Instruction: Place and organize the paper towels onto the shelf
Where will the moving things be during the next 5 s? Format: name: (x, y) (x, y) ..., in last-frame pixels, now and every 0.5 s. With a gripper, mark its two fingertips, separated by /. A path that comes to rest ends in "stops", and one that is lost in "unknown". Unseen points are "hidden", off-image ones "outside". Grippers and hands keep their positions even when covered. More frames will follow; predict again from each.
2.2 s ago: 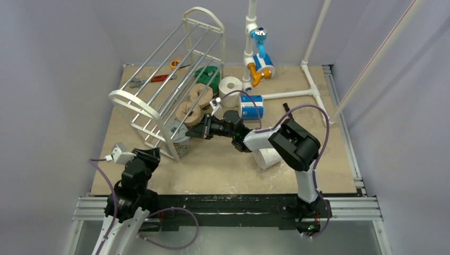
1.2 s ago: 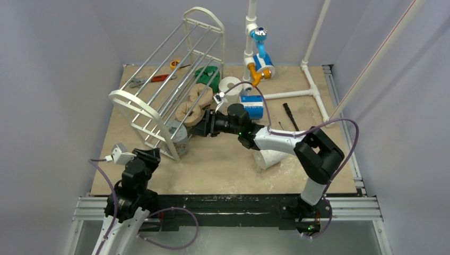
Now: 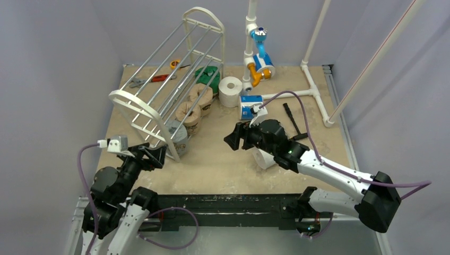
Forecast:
white paper towel roll: (268, 154) (268, 154) (268, 154) (268, 154) (268, 154) (268, 154) (268, 154) (268, 154) (268, 154) (263, 156) (252, 161)
white wire shelf: (171, 85) (171, 85) (171, 85) (171, 85) (169, 85) (166, 86) (161, 88) stops
grey wrapped roll: (176, 137) (176, 137) (176, 137) (176, 137) (175, 137) (171, 139) (166, 141) stops
brown wrapped roll: (188, 117) (188, 117) (188, 117) (188, 117) (187, 117) (184, 119) (180, 121) stops
brown wrapped roll: (201, 99) (201, 99) (201, 99) (201, 99) (200, 99) (197, 100) (194, 102) stops
robot's left gripper: (148, 143)/(166, 144) (159, 132)/(172, 134) (162, 130)/(170, 131) (158, 131)/(169, 132) (162, 130)/(168, 131) (155, 132)/(160, 132) (146, 138)/(151, 137) (122, 146)/(143, 141) (126, 154)/(146, 148) (136, 154)/(155, 150) (140, 154)/(158, 149)
robot's right gripper: (225, 138)/(238, 134) (226, 137)/(239, 133) (229, 134)/(242, 130) (230, 133)/(243, 129) (230, 134)/(244, 130) (232, 133)/(246, 130) (237, 132)/(252, 131) (248, 119)/(264, 122) (272, 121)/(288, 128) (265, 143)/(281, 148) (247, 153)/(260, 156)

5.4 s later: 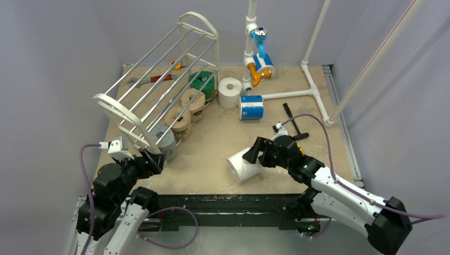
white paper towel roll: (244, 165) (242, 165) (240, 166) (239, 166) (239, 166) (240, 168) (241, 176) (242, 177) (241, 175) (239, 173) (243, 150)
white wire shelf: (160, 89) (161, 88) (164, 85) (170, 80) stops
grey wrapped roll: (165, 142) (165, 141) (168, 137) (174, 132) stops
brown wrapped roll: (179, 122) (179, 121) (182, 118) (187, 113) stops
brown wrapped roll: (193, 104) (193, 103) (196, 100) (199, 95) stops
green wrapped roll: (202, 85) (202, 84) (204, 82) (207, 77) stops
robot's left gripper: (147, 157)/(164, 154) (173, 165)/(186, 167) (190, 166)/(202, 166) (194, 164)/(208, 165) (200, 175)/(215, 180) (211, 168)/(228, 171) (223, 169)/(237, 171) (227, 165)/(242, 167) (224, 155)/(239, 154) (219, 150)/(234, 151) (214, 144)/(230, 148)
robot's right gripper: (243, 156)/(256, 159) (242, 158)/(255, 158) (238, 163)/(250, 163) (238, 163)/(249, 163) (239, 163)/(250, 163) (239, 166)/(250, 165) (241, 170)/(250, 169) (242, 174)/(252, 173) (241, 177)/(250, 176) (242, 175)/(247, 174) (247, 152)/(252, 151)

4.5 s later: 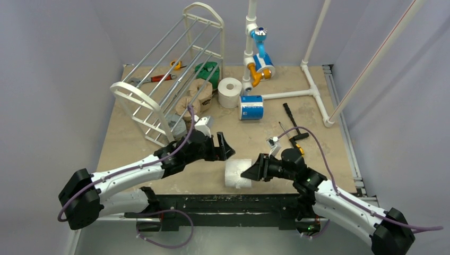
white paper towel roll: (238, 173) (244, 148) (247, 144) (249, 146) stops
white wire shelf: (172, 79) (172, 79) (172, 79) (172, 79) (172, 79) (172, 79) (172, 79) (171, 79) (170, 81) (164, 86) (157, 91)
grey wrapped roll: (176, 131) (176, 131) (176, 131) (176, 131) (176, 131) (176, 131) (176, 131) (176, 131) (175, 134) (168, 139) (161, 145)
brown wrapped roll: (188, 112) (188, 112) (188, 112) (188, 112) (188, 112) (188, 112) (188, 112) (188, 112) (187, 115) (182, 119) (176, 124)
brown wrapped roll: (200, 94) (200, 94) (200, 94) (200, 94) (200, 94) (200, 94) (200, 94) (200, 95) (200, 96) (195, 101) (190, 106)
green wrapped roll: (207, 76) (207, 76) (207, 76) (207, 76) (207, 76) (207, 76) (207, 76) (207, 76) (207, 78) (204, 82) (199, 87)
robot's left gripper: (219, 151)/(233, 151) (213, 143)/(229, 148) (187, 133)/(203, 140) (147, 131)/(169, 134) (149, 130)/(173, 135) (154, 120)/(175, 123) (162, 120)/(175, 122) (163, 121)/(168, 121) (160, 124)/(164, 124) (150, 131)/(154, 131) (140, 137)/(144, 137)
robot's right gripper: (242, 175)/(247, 174) (247, 151)/(253, 150) (246, 150)/(253, 147) (242, 150)/(251, 146) (235, 150)/(254, 141) (248, 133)/(268, 131) (253, 134)/(273, 135) (253, 135)/(274, 136) (254, 135)/(275, 137) (254, 139)/(275, 141) (255, 138)/(276, 141)

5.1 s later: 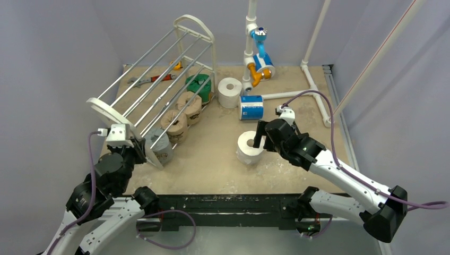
white paper towel roll: (250, 147) (250, 147) (250, 147) (250, 147) (250, 147) (250, 147) (250, 144) (242, 131) (217, 111) (200, 97) (194, 89)
robot's left gripper: (138, 138)/(142, 138) (127, 143)/(139, 142) (114, 147)/(134, 147) (123, 158)/(134, 165) (120, 134)/(131, 144) (106, 124)/(119, 133) (110, 122)/(124, 130) (112, 121)/(126, 128) (112, 120)/(125, 127) (114, 121)/(127, 127) (116, 122)/(129, 127)
robot's right gripper: (255, 138)/(276, 141) (255, 138)/(276, 141) (255, 138)/(276, 141) (255, 135)/(277, 137) (258, 136)/(275, 140) (254, 141)/(269, 143) (257, 142)/(264, 142) (251, 120)/(258, 121) (219, 105)/(227, 105) (207, 91)/(215, 93) (203, 85)/(211, 88)

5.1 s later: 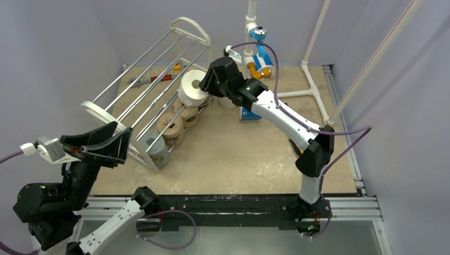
white paper towel roll: (193, 88) (191, 83) (191, 78) (190, 75) (189, 75) (184, 73) stops
robot's right gripper: (202, 84)/(210, 86) (200, 78)/(207, 82) (201, 75)/(207, 79) (199, 73)/(206, 77) (199, 73)/(206, 77) (196, 71)/(207, 77) (195, 71)/(207, 77) (187, 88)/(203, 86) (188, 95)/(202, 89) (184, 84)/(198, 78) (184, 80)/(198, 74)

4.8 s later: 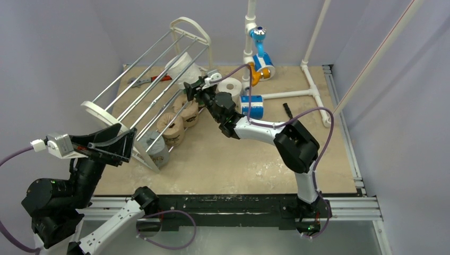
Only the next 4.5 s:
white paper towel roll: (183, 71) (183, 71) (183, 71) (189, 71) (195, 71) (195, 71) (195, 71) (194, 72) (193, 74) (193, 76)
robot's left gripper: (120, 123)/(134, 127) (120, 122)/(135, 126) (119, 121)/(134, 125) (121, 121)/(136, 125) (123, 121)/(138, 124) (124, 120)/(139, 124) (128, 120)/(142, 123) stops
robot's right gripper: (185, 82)/(199, 77) (183, 79)/(196, 74) (189, 79)/(197, 77) (193, 84)/(199, 82) (200, 87)/(207, 85) (202, 86)/(221, 81) (203, 65)/(219, 67) (201, 70)/(214, 72) (204, 71)/(210, 72) (205, 74)/(211, 75)

